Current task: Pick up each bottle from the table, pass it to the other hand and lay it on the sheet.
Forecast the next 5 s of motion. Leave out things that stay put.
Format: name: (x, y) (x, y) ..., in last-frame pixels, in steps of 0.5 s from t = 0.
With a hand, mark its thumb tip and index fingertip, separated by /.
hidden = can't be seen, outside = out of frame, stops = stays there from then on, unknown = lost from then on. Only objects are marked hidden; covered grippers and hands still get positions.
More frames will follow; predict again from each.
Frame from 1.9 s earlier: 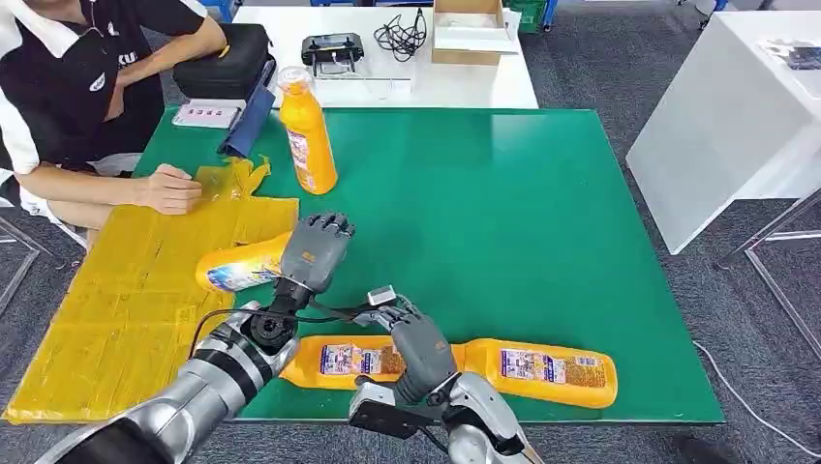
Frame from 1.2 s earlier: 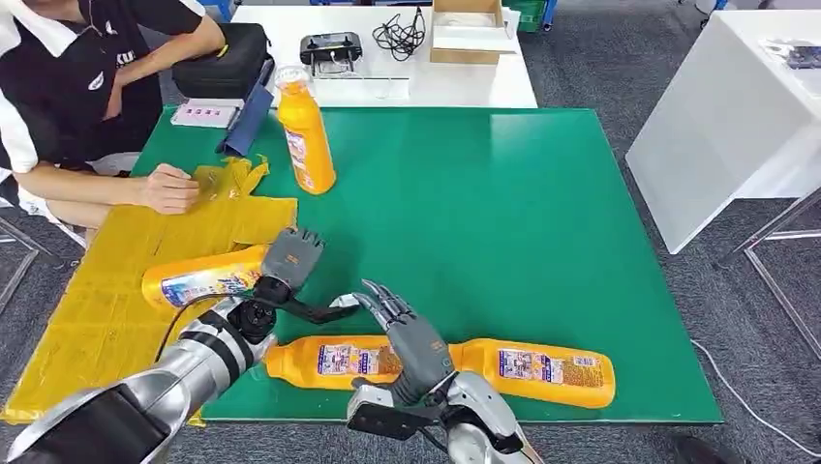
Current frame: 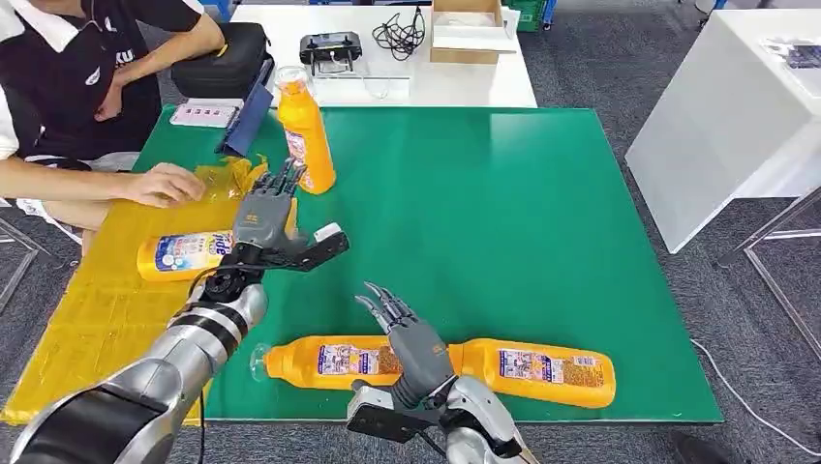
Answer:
orange detergent bottle: (214, 254) (216, 227) (233, 125) (262, 124) stops
orange detergent bottle: (349, 361) (349, 361) (352, 352) (366, 327) (390, 309) (509, 238) (555, 236) (472, 229) (408, 228) (360, 236) (322, 239)
orange detergent bottle: (527, 372) (527, 371) (527, 368) (538, 369) (562, 374) stops
left robot hand: (308, 237)/(305, 165) (337, 227)/(300, 158) (341, 236)/(297, 154) (343, 241)/(293, 155) (351, 249)/(303, 156) (369, 264)/(335, 173) (375, 269)/(350, 182) (383, 303)/(387, 204) (379, 300)/(375, 203) (370, 281)/(351, 203) (366, 263)/(356, 197)
right robot hand: (354, 383)/(355, 297) (364, 391)/(351, 315) (381, 384)/(355, 319) (391, 363)/(376, 304) (409, 349)/(407, 288) (495, 294)/(550, 240) (528, 289)/(600, 241) (468, 287)/(515, 230) (418, 286)/(446, 223) (394, 291)/(403, 224) (373, 298)/(363, 226)
human hand on the right: (195, 177)/(205, 191) (205, 217)/(218, 246) (242, 141)/(268, 157) (250, 142)/(273, 162) (187, 117)/(192, 123) (185, 110)/(191, 117) stops

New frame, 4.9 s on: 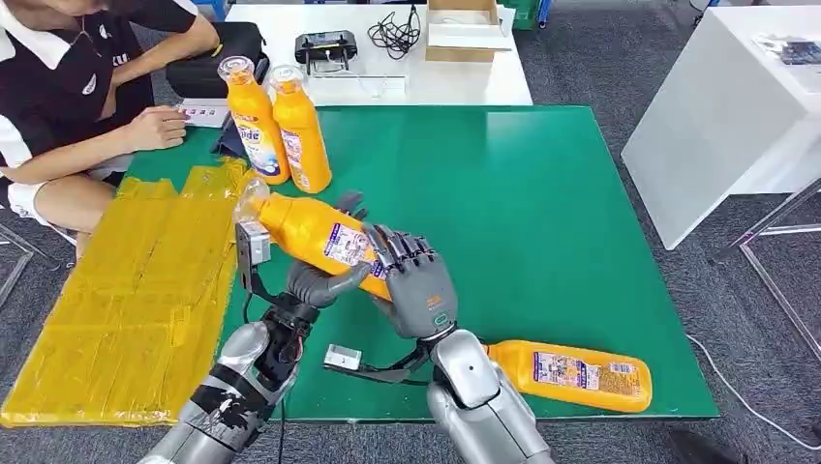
orange detergent bottle: (325, 240) (313, 238) (295, 199) (257, 205) (234, 239) (217, 266) (217, 269) (216, 272) (221, 271) (163, 96) (273, 68)
orange detergent bottle: (562, 376) (562, 376) (562, 376) (562, 376) (562, 376) (562, 376) (562, 376) (562, 376) (563, 370) (564, 361) (554, 337)
left robot hand: (368, 265)/(358, 195) (358, 254)/(346, 208) (345, 214)/(305, 179) (277, 226)/(275, 173) (261, 251)/(254, 201) (251, 270)/(240, 224) (258, 270)/(253, 225) (260, 270)/(252, 220) (269, 274)/(265, 221) (278, 275)/(280, 223) (289, 274)/(298, 220)
right robot hand: (375, 299)/(366, 227) (367, 295)/(354, 223) (330, 365)/(304, 308) (399, 328)/(437, 251) (436, 362)/(456, 285) (475, 395)/(481, 316) (517, 416)/(525, 336) (537, 419)/(546, 339) (582, 408)/(603, 334) (597, 396)/(624, 332) (592, 376)/(616, 320)
human hand on the right: (180, 109)/(187, 115) (178, 109)/(186, 117) (177, 108)/(185, 114) (174, 109)/(182, 115) (174, 112)/(182, 119) (174, 114)/(182, 122) (174, 115)/(181, 122) (170, 117)/(178, 124) (203, 218)/(202, 246) (174, 108)/(192, 132) (257, 69)/(287, 81)
human hand on the left: (105, 91)/(99, 117) (105, 91)/(99, 117) (105, 90)/(99, 117) (73, 83)/(62, 103) (48, 99)/(36, 118) (26, 110)/(15, 132) (23, 109)/(19, 136) (45, 124)/(58, 139) (72, 108)/(75, 133) (92, 92)/(90, 116) (86, 104)/(82, 131)

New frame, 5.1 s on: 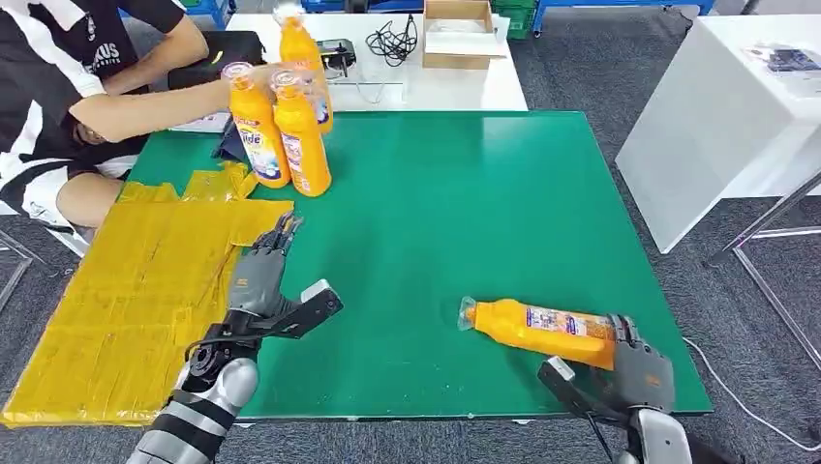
orange detergent bottle: (304, 72) (309, 94) stops
orange detergent bottle: (552, 332) (527, 331) (523, 299) (522, 272) (458, 255) (375, 261) (344, 257) (334, 251) (329, 222) (234, 191) (185, 226)
left robot hand: (291, 273)/(301, 219) (294, 274)/(307, 220) (321, 300)/(320, 229) (363, 324)/(343, 236) (376, 320)/(358, 232) (376, 299)/(356, 208) (375, 284)/(350, 194) (370, 276)/(343, 209) (332, 250)/(315, 189) (261, 216)/(253, 160) (221, 241)/(215, 197)
right robot hand: (590, 372)/(613, 317) (571, 369)/(589, 315) (566, 349)/(593, 291) (554, 329)/(598, 272) (496, 305)/(535, 247) (422, 311)/(447, 251) (389, 311)/(409, 251) (376, 310)/(395, 251) (397, 316)/(440, 240) (451, 315)/(520, 236) (485, 308)/(566, 231)
human hand on the right: (280, 68)/(312, 77) (263, 79)/(290, 92) (184, 97)/(196, 126) (189, 102)/(202, 127) (190, 99)/(203, 127) (168, 129)/(176, 142) stops
human hand on the left: (83, 108)/(80, 136) (92, 94)/(92, 118) (96, 86)/(95, 113) (88, 92)/(89, 121) (87, 92)/(89, 123) (83, 105)/(84, 135) (82, 106)/(87, 133) stops

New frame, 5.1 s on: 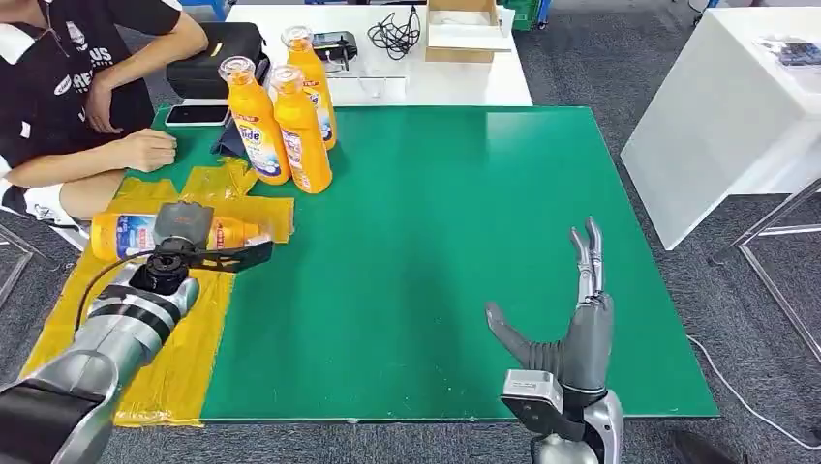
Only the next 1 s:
orange detergent bottle: (178, 236) (202, 244) (212, 246)
left robot hand: (216, 249)/(209, 208) (229, 255)/(225, 213) (237, 257)/(229, 208)

